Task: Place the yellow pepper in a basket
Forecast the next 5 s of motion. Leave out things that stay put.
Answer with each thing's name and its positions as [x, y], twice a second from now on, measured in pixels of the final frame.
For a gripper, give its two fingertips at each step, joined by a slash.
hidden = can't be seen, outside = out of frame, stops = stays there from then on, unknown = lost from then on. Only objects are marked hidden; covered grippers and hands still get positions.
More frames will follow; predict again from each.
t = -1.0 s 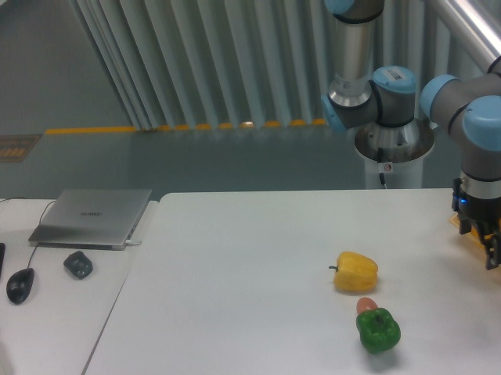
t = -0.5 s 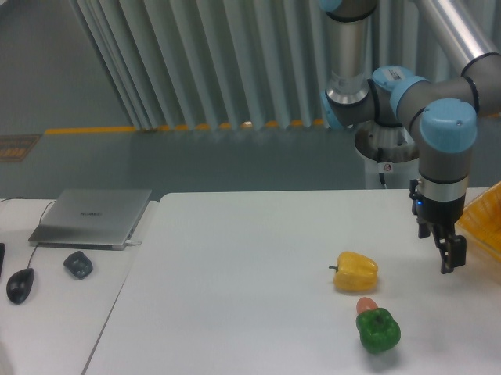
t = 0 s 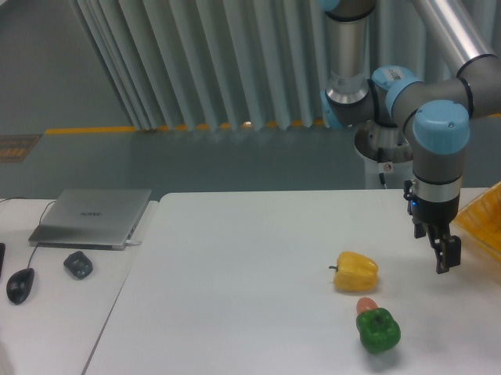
yellow bell pepper: [355, 272] [355, 272] [355, 272] [355, 272] [355, 272] [355, 272] [355, 272] [355, 272] [355, 273] [355, 273] [375, 261]
gripper: [441, 268]/[419, 237] [444, 271]/[423, 239] [436, 272]/[416, 240] [401, 278]/[384, 245] [379, 277]/[366, 244] [369, 278]/[357, 246] [363, 282]/[353, 249] [367, 282]/[356, 249] [364, 282]/[354, 254] [363, 276]/[357, 260] [376, 267]/[369, 251]

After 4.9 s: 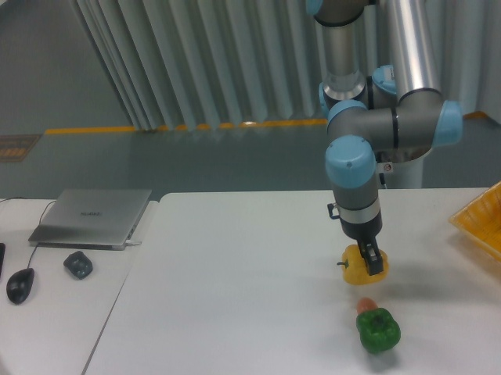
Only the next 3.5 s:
yellow bell pepper: [364, 265] [415, 247] [480, 233] [499, 220] [499, 230] stops
gripper: [370, 270]/[364, 254] [410, 253]/[404, 237] [485, 237]/[480, 220] outside outside outside/[498, 202] [480, 251]/[463, 217] [448, 261]/[434, 229]

